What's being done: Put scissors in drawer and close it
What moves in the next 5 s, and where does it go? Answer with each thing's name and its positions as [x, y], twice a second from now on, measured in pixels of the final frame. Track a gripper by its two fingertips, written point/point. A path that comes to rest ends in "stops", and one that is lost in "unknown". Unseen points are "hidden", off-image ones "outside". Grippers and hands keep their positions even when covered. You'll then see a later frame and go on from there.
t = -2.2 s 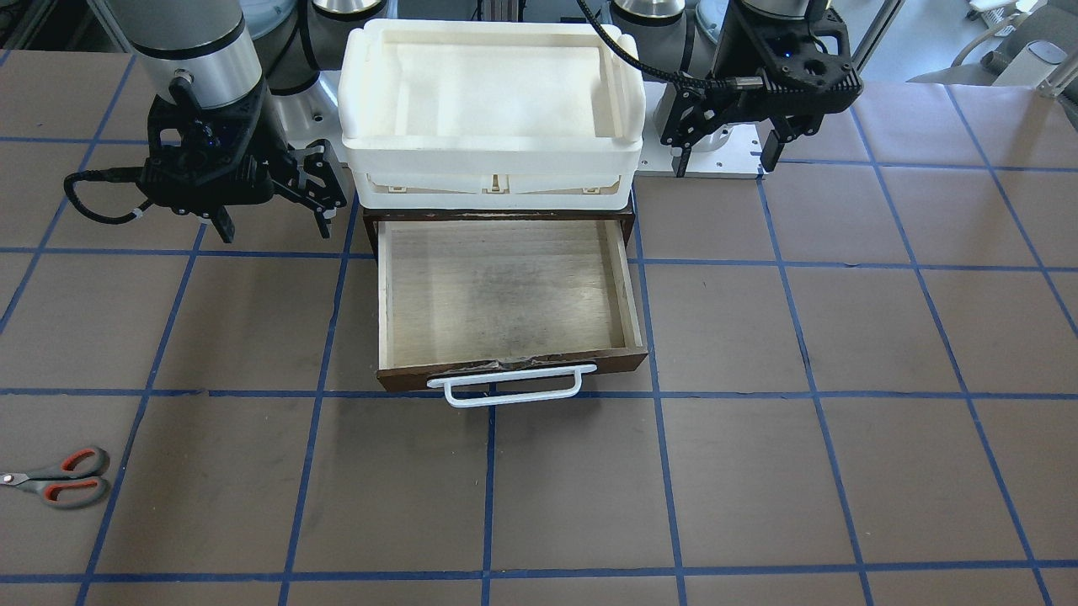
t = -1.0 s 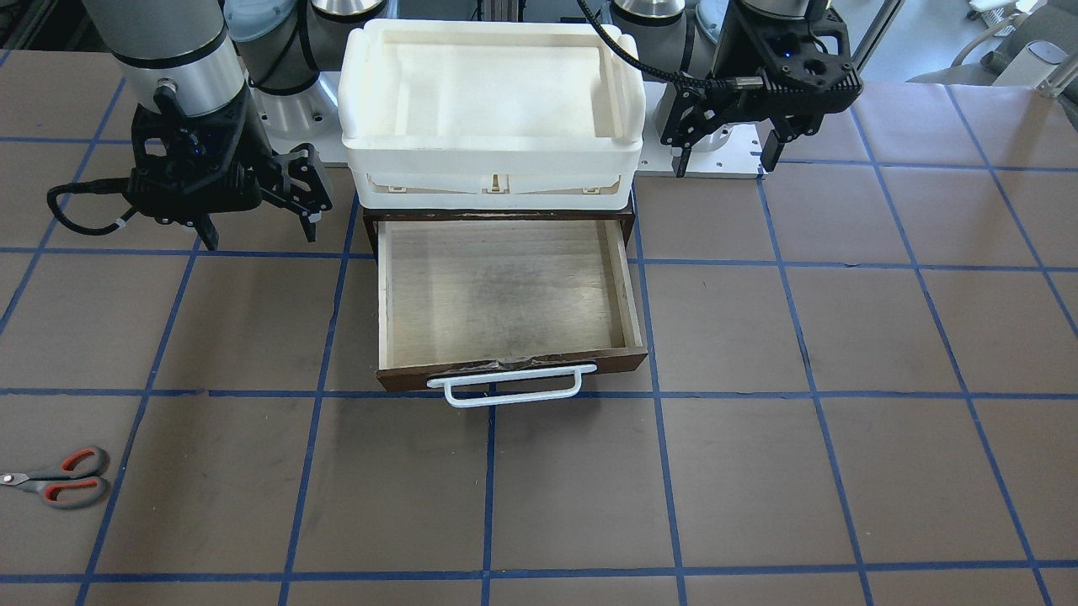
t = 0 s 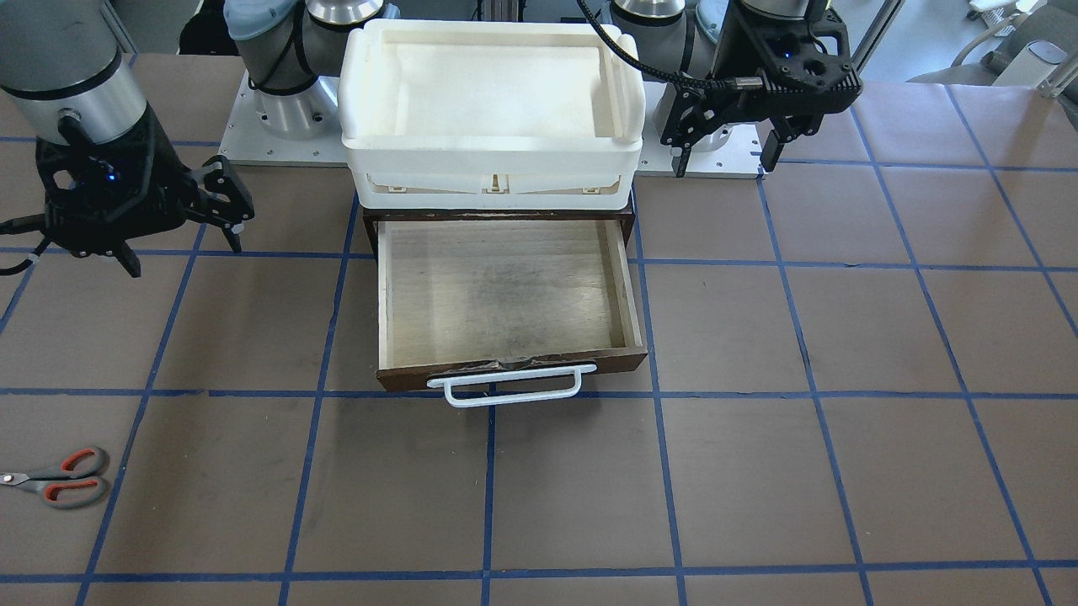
left gripper: [135, 276]/[237, 253] [65, 316]/[161, 272] [34, 358]/[116, 302] [24, 402]/[88, 337] [14, 446]/[61, 372] [14, 469]/[55, 397] [15, 489]/[50, 420] [15, 510]/[46, 443] [18, 508]/[41, 458] [20, 504]/[36, 472] [38, 481]/[49, 459]

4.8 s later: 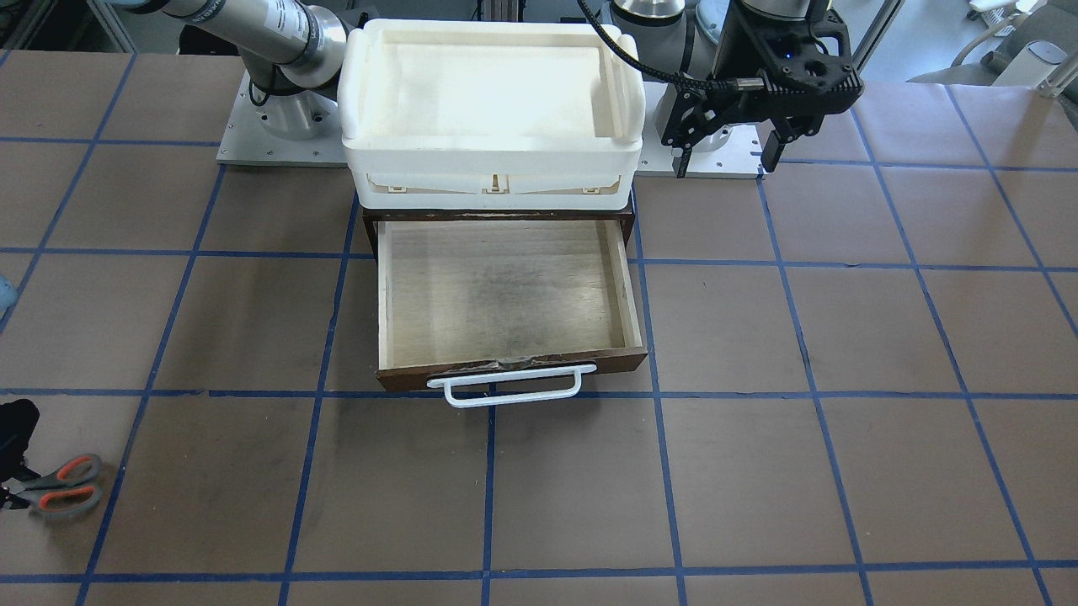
scissors with orange and grey handles: [30, 490] [71, 446] [122, 401] [272, 351] [371, 329] [451, 317] [508, 311] [507, 320] [505, 329] stops
left gripper: [22, 502]/[34, 480] [56, 457]/[66, 436] [102, 413]/[108, 393] [250, 362]/[254, 344] [353, 341]/[356, 324] [439, 331]/[441, 313] [495, 325]/[498, 307] [476, 331]/[483, 313] [458, 337]/[469, 320] [415, 335]/[437, 319] [312, 313]/[364, 299]
right gripper: [679, 177]/[768, 170] [679, 177]/[768, 170] [679, 177]/[768, 170] [679, 177]/[768, 170] [679, 177]/[768, 170] [679, 177]/[768, 170] [679, 177]/[768, 170] [678, 177]/[767, 171] [678, 178]/[766, 171] [665, 197]/[753, 191] [624, 260]/[715, 257]

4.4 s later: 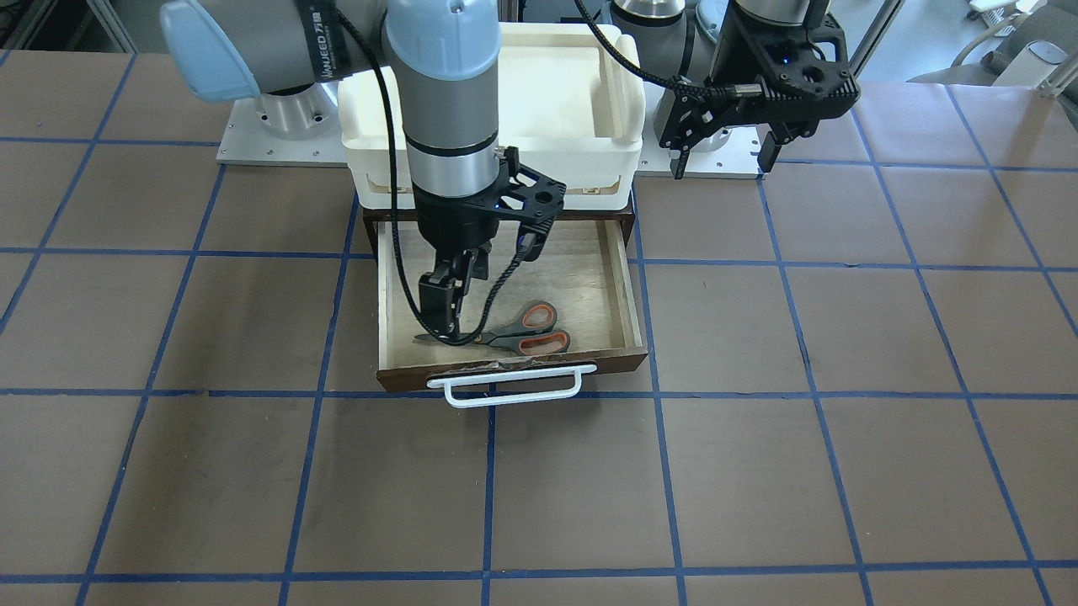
scissors with orange and grey handles: [504, 335] [504, 335] [504, 335] [504, 335] [504, 335] [504, 335] [504, 335] [503, 334] [501, 328] [499, 321] [497, 314]
wooden drawer with white handle: [507, 305] [507, 305] [507, 305] [507, 305] [507, 305] [507, 305] [507, 305] [507, 303] [505, 297] [503, 291] [501, 284]
left gripper: [445, 342]/[458, 325] [342, 320]/[385, 305] [239, 298]/[312, 284] [136, 276]/[239, 264] [101, 276]/[204, 269] [66, 276]/[168, 273] [40, 274]/[143, 274] [53, 264]/[154, 264] [114, 244]/[211, 248] [149, 234]/[244, 239] [162, 232]/[258, 235]
right gripper: [677, 178]/[765, 172] [636, 242]/[726, 237] [595, 305]/[687, 303] [554, 369]/[648, 369] [521, 402]/[615, 402] [488, 436]/[581, 436] [465, 458]/[558, 458] [463, 451]/[556, 451] [453, 435]/[545, 435] [448, 421]/[541, 421] [447, 410]/[541, 410]

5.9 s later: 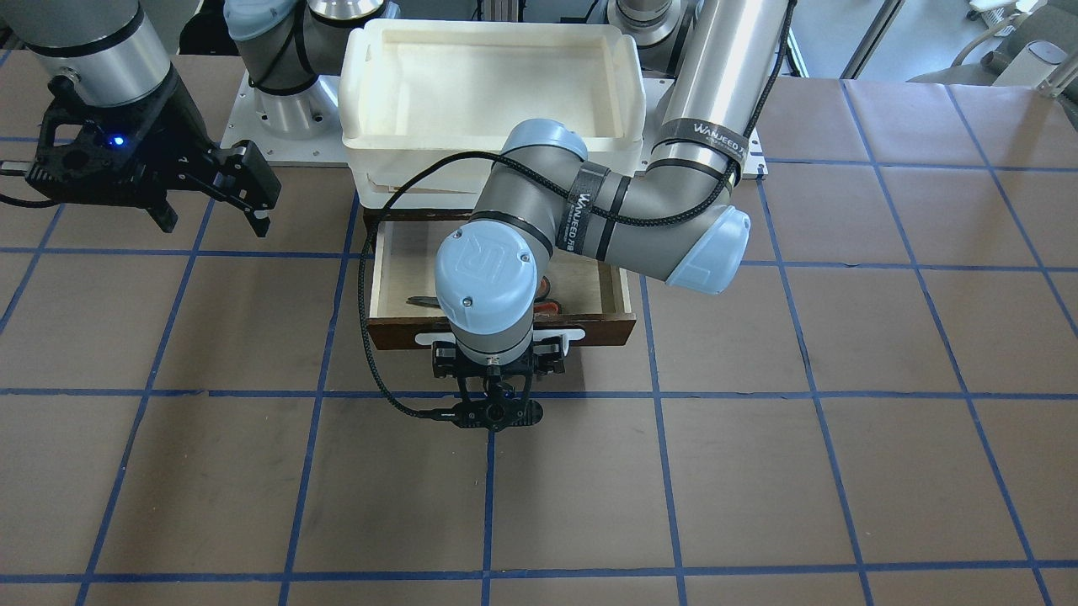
wooden drawer with white handle: [499, 268] [500, 252] [500, 237] [499, 223] [499, 208] stops
left gripper: [168, 231]/[264, 236] [172, 232]/[266, 236] [159, 227]/[255, 231] [145, 220]/[242, 226] [131, 214]/[230, 221] [129, 212]/[229, 219] [143, 208]/[243, 214] [169, 205]/[268, 205] [196, 201]/[292, 197] stops
right gripper: [450, 384]/[546, 384] [456, 364]/[552, 364] [457, 342]/[553, 342] [459, 321]/[554, 321] [460, 300]/[554, 300] [464, 292]/[559, 292] [470, 273]/[563, 272] [475, 243]/[566, 240] [481, 214]/[569, 209] [528, 195]/[615, 193] [583, 179]/[670, 181]

